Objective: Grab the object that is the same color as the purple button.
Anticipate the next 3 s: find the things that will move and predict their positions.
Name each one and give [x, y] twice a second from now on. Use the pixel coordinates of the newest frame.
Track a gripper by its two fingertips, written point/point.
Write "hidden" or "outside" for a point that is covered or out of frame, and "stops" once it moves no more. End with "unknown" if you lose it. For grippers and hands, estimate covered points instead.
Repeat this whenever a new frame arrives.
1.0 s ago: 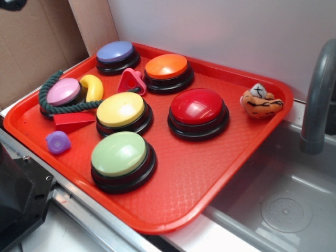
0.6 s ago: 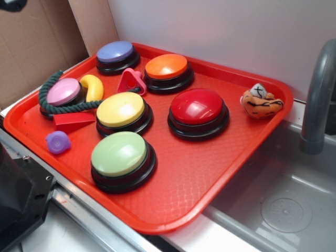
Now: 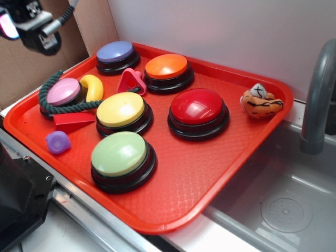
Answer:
small purple toy: [58, 142] [58, 142] [58, 142] [58, 142] [58, 142] [59, 135] [72, 101]
robot's right gripper: [22, 40]/[52, 51] [40, 78]/[68, 86] [42, 103]/[70, 113] [43, 126]/[71, 136] [52, 141]/[80, 149] [56, 141]/[76, 147] [72, 104]/[93, 108]

